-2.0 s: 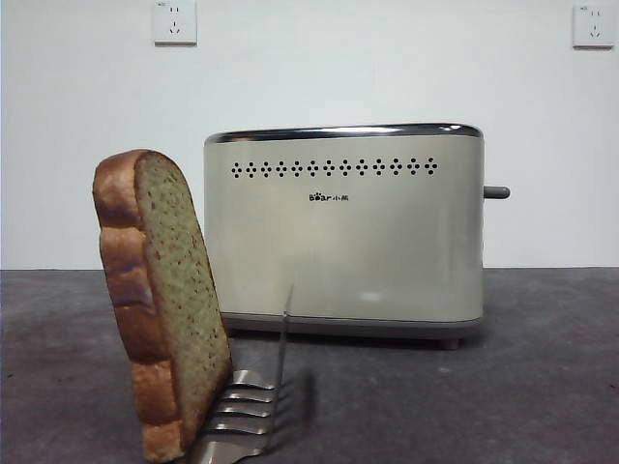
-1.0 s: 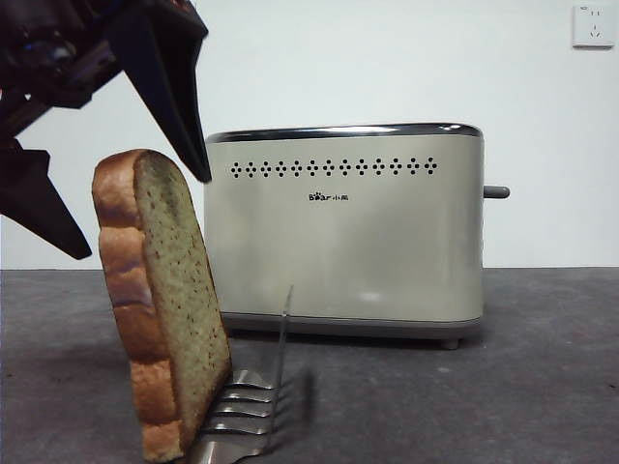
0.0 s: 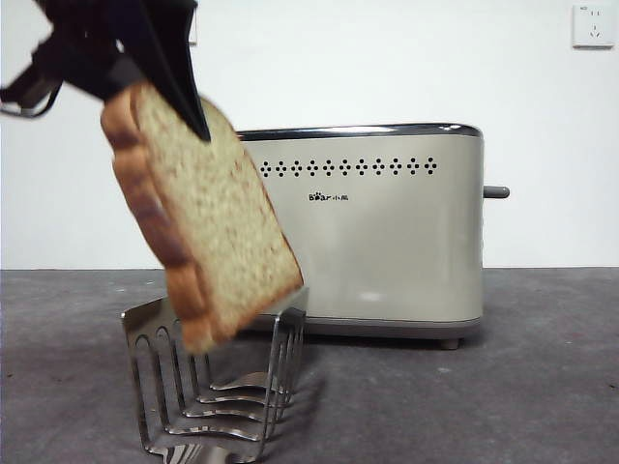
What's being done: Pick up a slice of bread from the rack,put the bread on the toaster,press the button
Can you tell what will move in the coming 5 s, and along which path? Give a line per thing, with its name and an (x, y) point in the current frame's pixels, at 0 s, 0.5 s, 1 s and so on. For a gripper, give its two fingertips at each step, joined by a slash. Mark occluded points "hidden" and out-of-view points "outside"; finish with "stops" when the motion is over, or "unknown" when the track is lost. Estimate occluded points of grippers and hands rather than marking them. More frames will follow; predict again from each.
slice of bread: (201, 215) (256, 26) (296, 12) (325, 36) (322, 72) (326, 107) (338, 133) (344, 142) (346, 140) (344, 140) (341, 142)
left gripper: (207, 139)/(177, 147) outside outside outside (310, 60)/(299, 63) (322, 80)/(310, 83) (343, 105)/(332, 106) (350, 119)/(339, 113) (352, 123)/(340, 106) outside outside

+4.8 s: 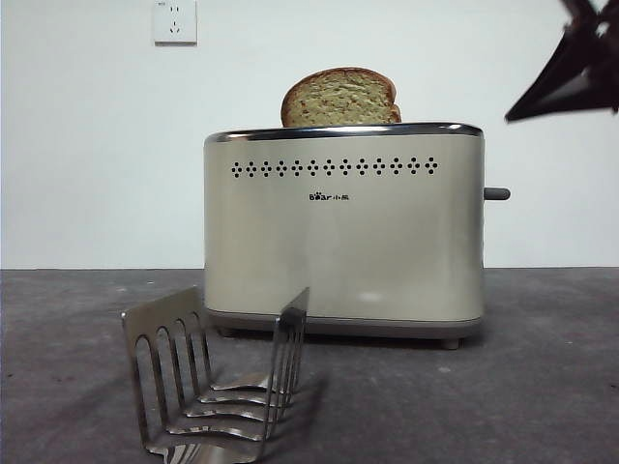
slice of bread: (341, 142) (341, 143) (341, 166) (341, 185) (341, 192) (341, 196) (341, 196) (341, 196) (341, 188) (341, 152) (341, 152)
gray toaster lever: (496, 194) (496, 195) (496, 217) (496, 237) (496, 249) (496, 254) (496, 254) (495, 252) (495, 235) (496, 202) (496, 202)
right gripper: (506, 117)/(509, 120) (492, 182)/(496, 185) (492, 205)/(496, 208) (492, 226)/(496, 229) (492, 238)/(496, 241) (490, 243)/(494, 246) (490, 242)/(494, 246) (490, 240)/(493, 244) (494, 224)/(498, 227) (507, 142)/(511, 145) outside

